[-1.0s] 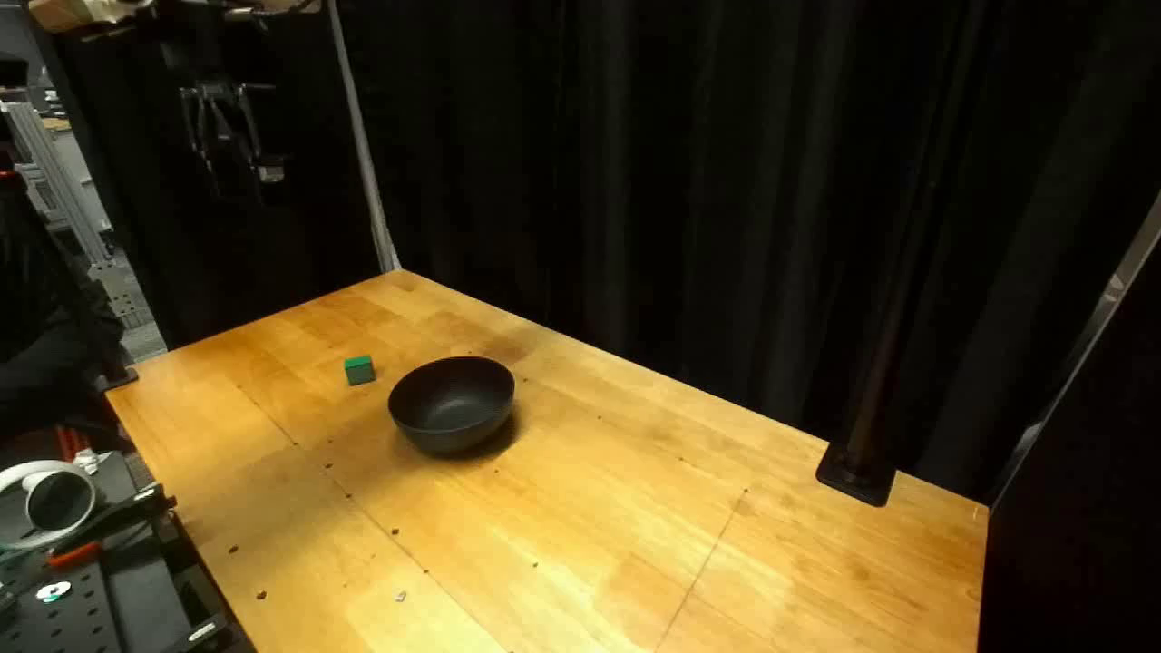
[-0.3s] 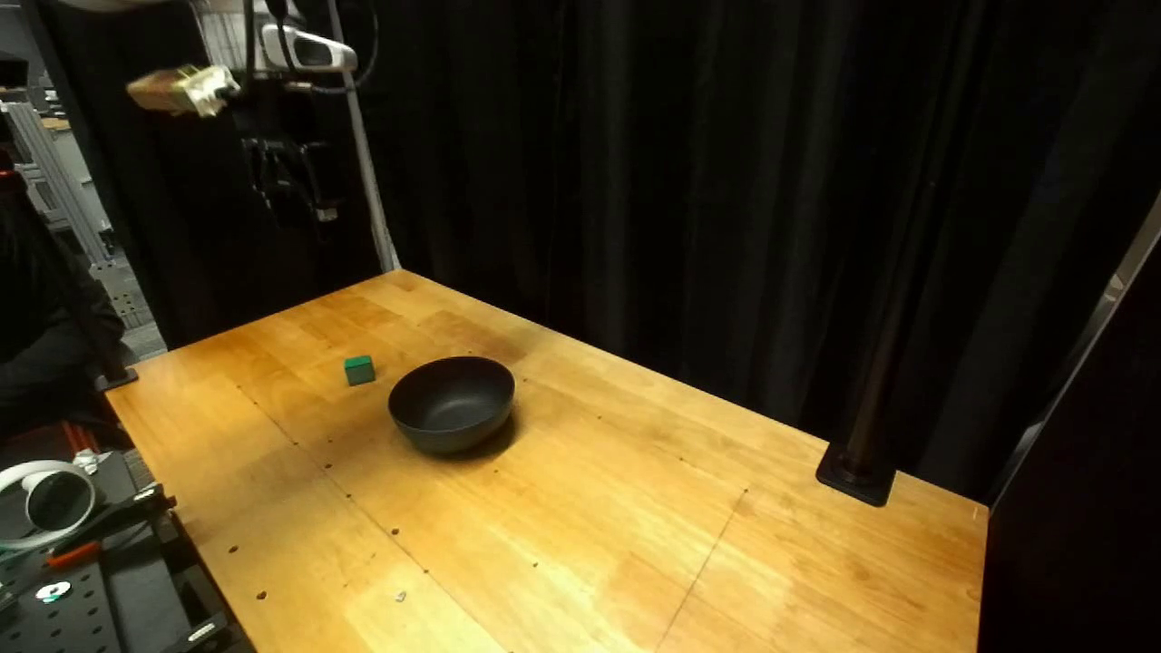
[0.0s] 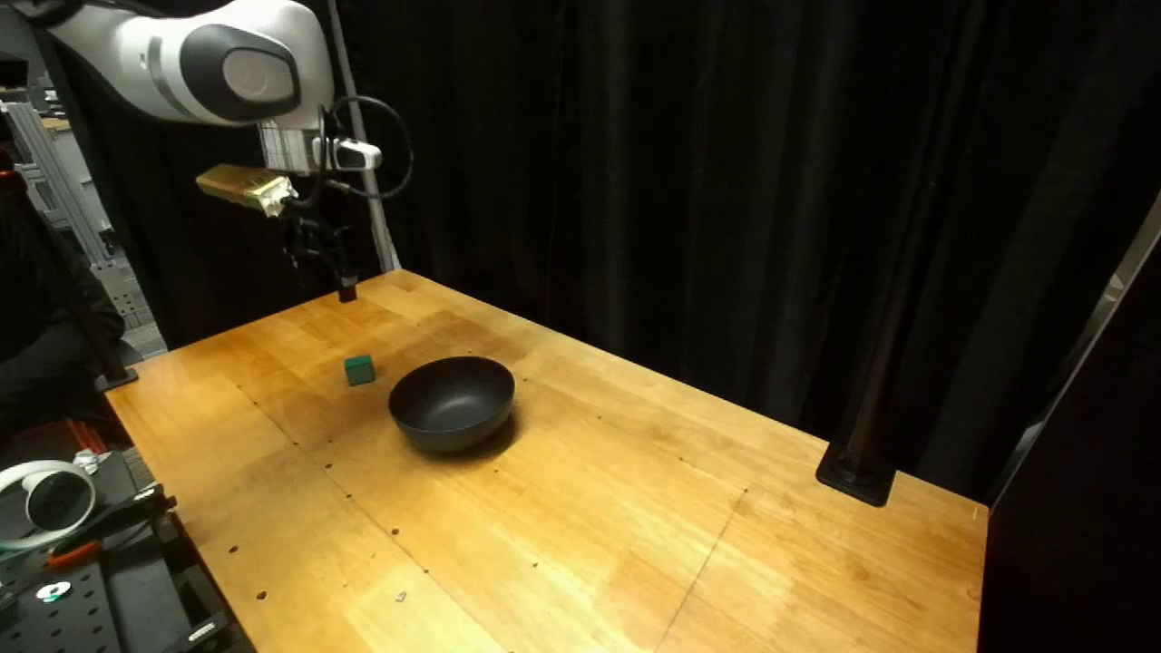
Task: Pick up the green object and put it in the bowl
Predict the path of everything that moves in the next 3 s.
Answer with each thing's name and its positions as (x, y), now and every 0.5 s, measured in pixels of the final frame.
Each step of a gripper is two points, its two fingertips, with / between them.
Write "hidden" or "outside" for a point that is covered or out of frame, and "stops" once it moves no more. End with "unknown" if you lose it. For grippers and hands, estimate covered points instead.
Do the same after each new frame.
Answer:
green block: (359, 370) (359, 370) (359, 370) (360, 369) (377, 350) (415, 386) (448, 417)
gripper: (350, 299)/(313, 286) (350, 344)/(318, 325) (361, 372)/(332, 356) (367, 376)/(353, 368) (379, 357)/(369, 353) (439, 323)/(430, 325) (457, 322)/(438, 324)

